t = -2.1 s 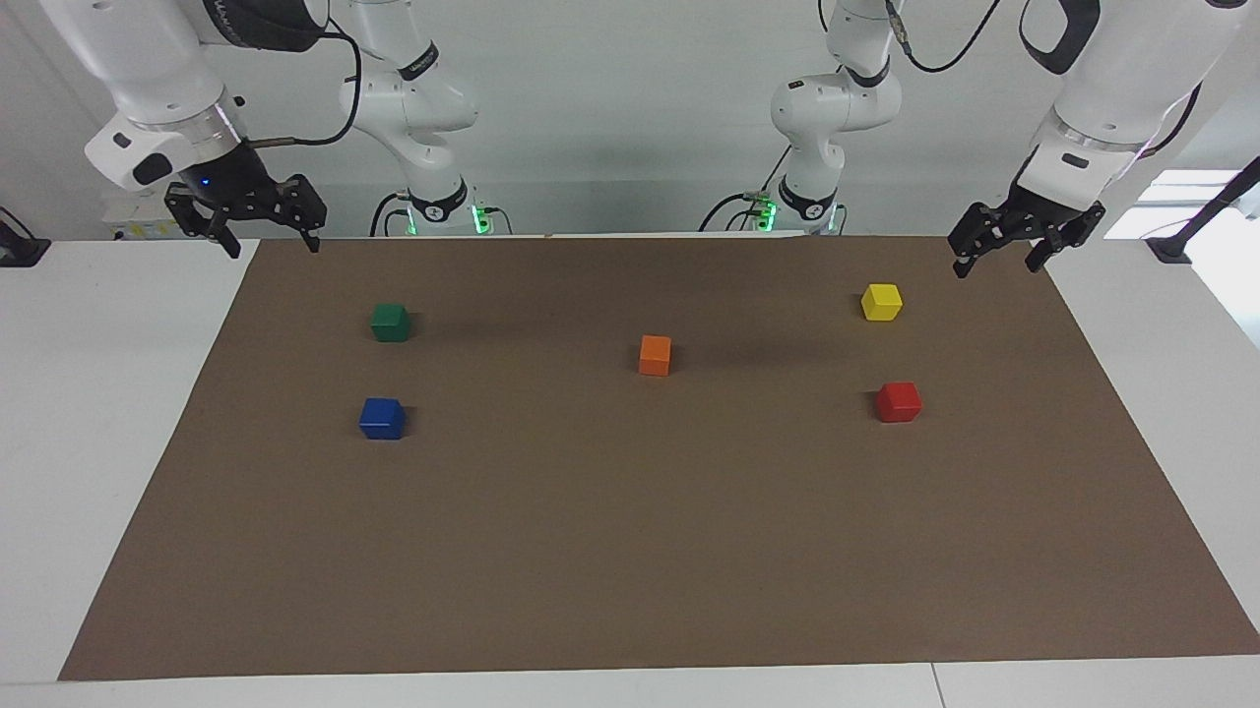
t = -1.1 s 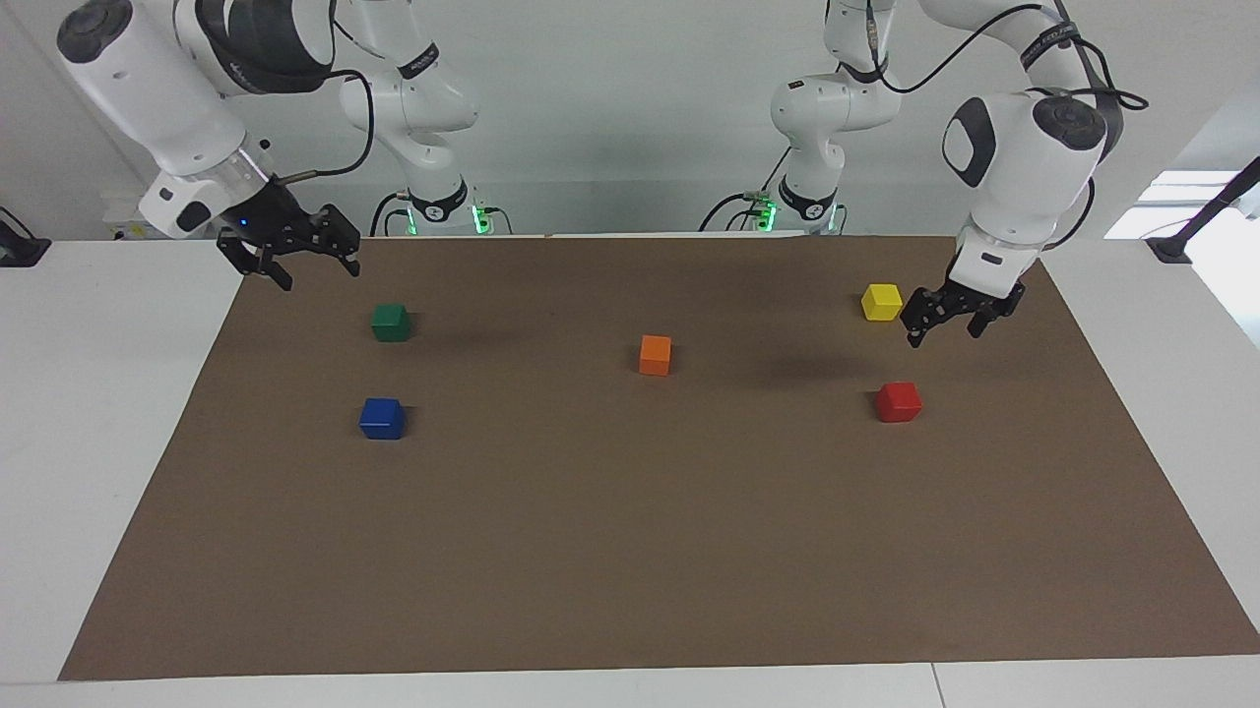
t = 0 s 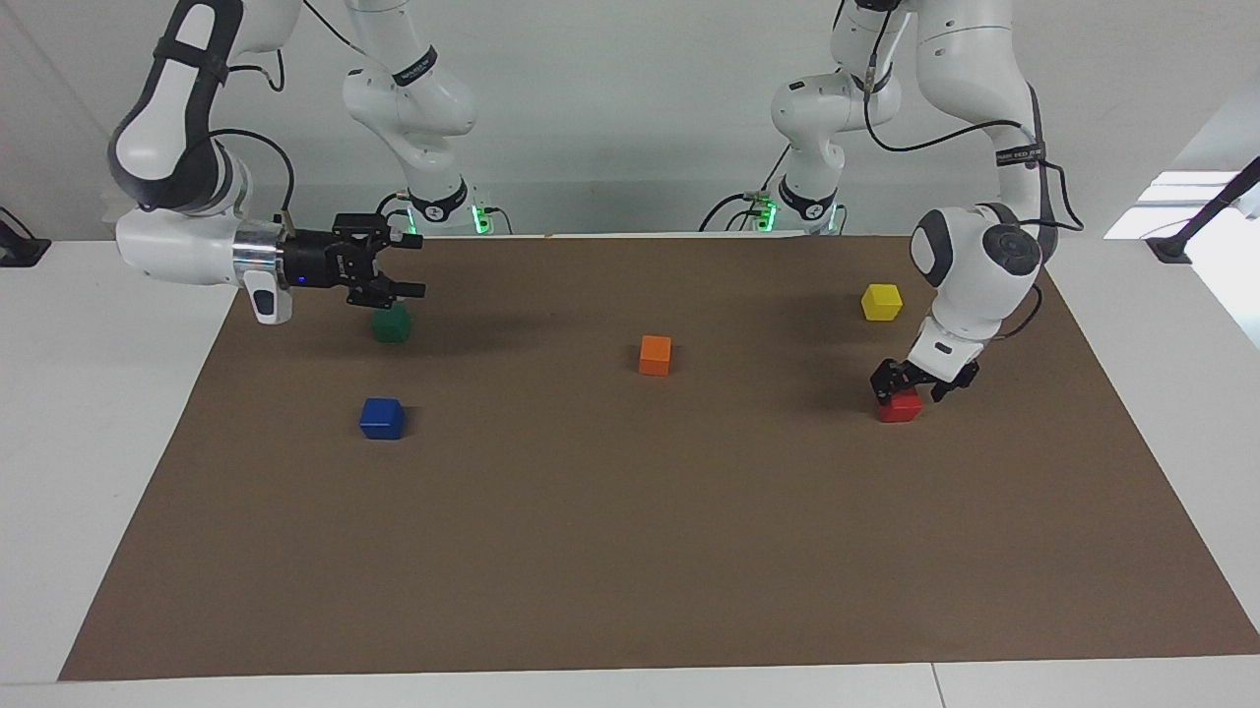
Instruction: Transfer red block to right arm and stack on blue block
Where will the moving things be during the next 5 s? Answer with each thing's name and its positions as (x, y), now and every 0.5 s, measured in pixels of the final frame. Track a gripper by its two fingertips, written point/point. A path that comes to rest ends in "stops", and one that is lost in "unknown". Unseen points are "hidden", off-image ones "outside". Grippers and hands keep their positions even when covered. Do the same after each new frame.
red block: (898, 401) (898, 393) (827, 277) (747, 194) (693, 175) (681, 203) (677, 206) (679, 216) (680, 216) (681, 216) (647, 220)
robot's left gripper: (884, 402)/(934, 398) (881, 406)/(907, 398) (815, 296)/(833, 278) (704, 190)/(703, 166) (695, 215)/(678, 187) (684, 229)/(666, 200) (679, 237)/(665, 209) (679, 243)/(667, 215) (681, 242)/(670, 214) (687, 243)/(673, 203) (802, 259)/(804, 222)
robot's right gripper: (434, 283)/(428, 237) (484, 245)/(446, 202) (549, 216)/(495, 180) (584, 212)/(524, 186) (624, 233)/(569, 200) (668, 256)/(622, 219) (699, 241)/(658, 212) (699, 238)/(658, 212) (703, 222)/(678, 207) (702, 222)/(677, 207) (672, 222)/(646, 205)

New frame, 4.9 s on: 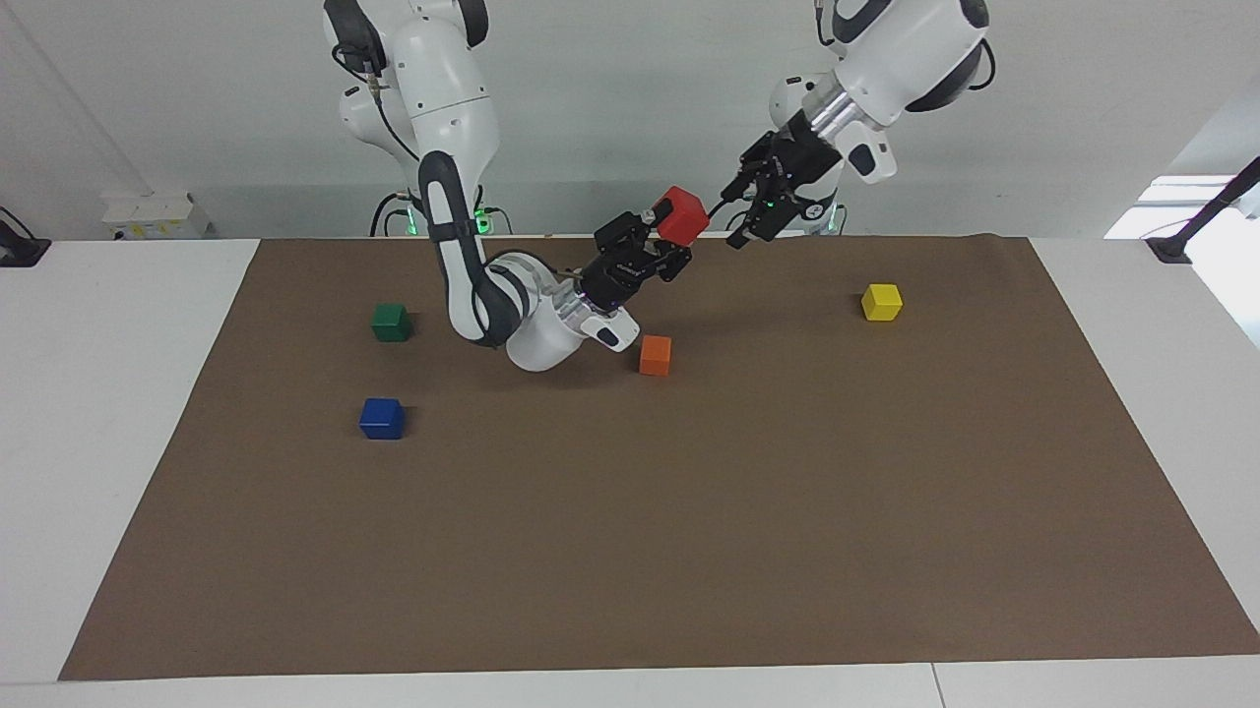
red block: (681, 216) (554, 229) (477, 213) (409, 245) (385, 291) (375, 354) (373, 402) stops
robot's left gripper: (762, 249)/(758, 208) (890, 265)/(919, 240) (947, 269)/(1003, 253) (914, 280)/(981, 275) (944, 281)/(1010, 274) (940, 281)/(1006, 275) (941, 281)/(1006, 275) (940, 282)/(1005, 275) (940, 282)/(1005, 275) (947, 282)/(1011, 275) (951, 282)/(1015, 274)
robot's right gripper: (690, 218)/(664, 202) (575, 235)/(553, 213) (473, 227)/(477, 197) (391, 257)/(421, 242) (360, 305)/(400, 304) (356, 376)/(392, 378) (358, 404)/(392, 408) (353, 411)/(386, 415) (346, 409)/(385, 416) (344, 409)/(390, 416) (309, 387)/(372, 397)

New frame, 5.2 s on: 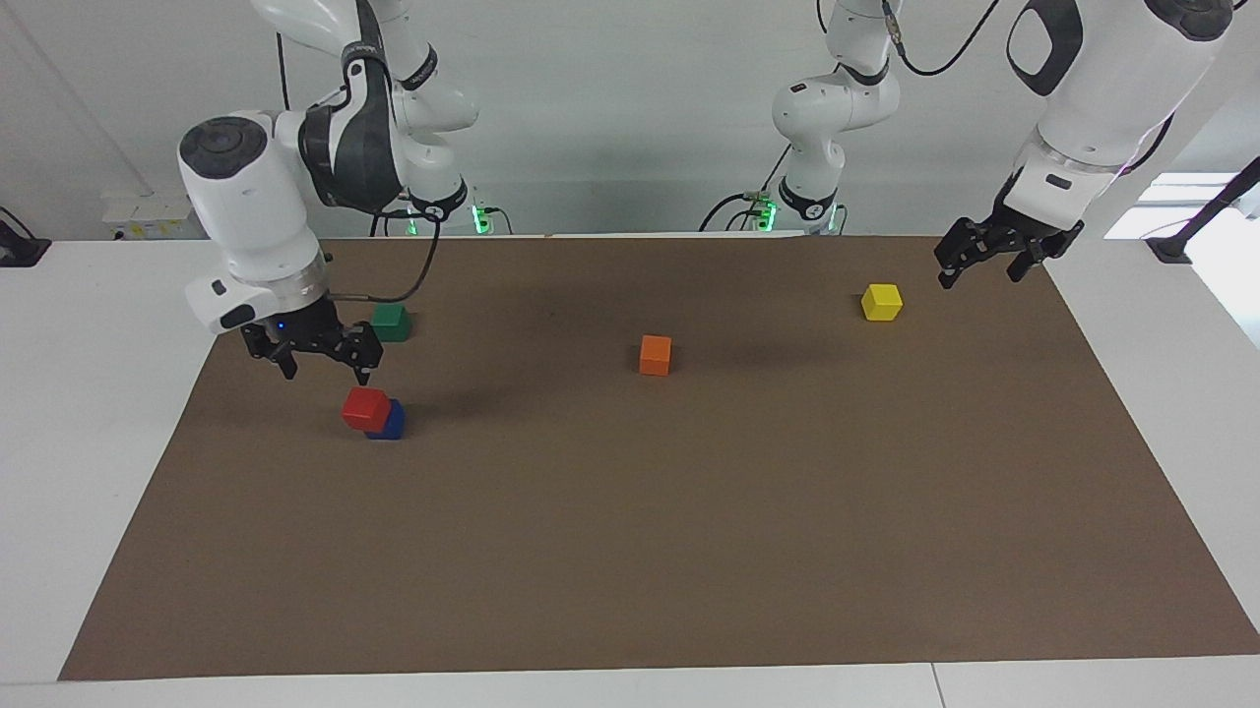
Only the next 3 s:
robot's right gripper: (293, 372)/(360, 377) (267, 294)/(342, 291) (263, 263)/(336, 259) (250, 234)/(325, 232) (243, 223)/(318, 221) (254, 225)/(328, 222) (253, 225)/(327, 222)

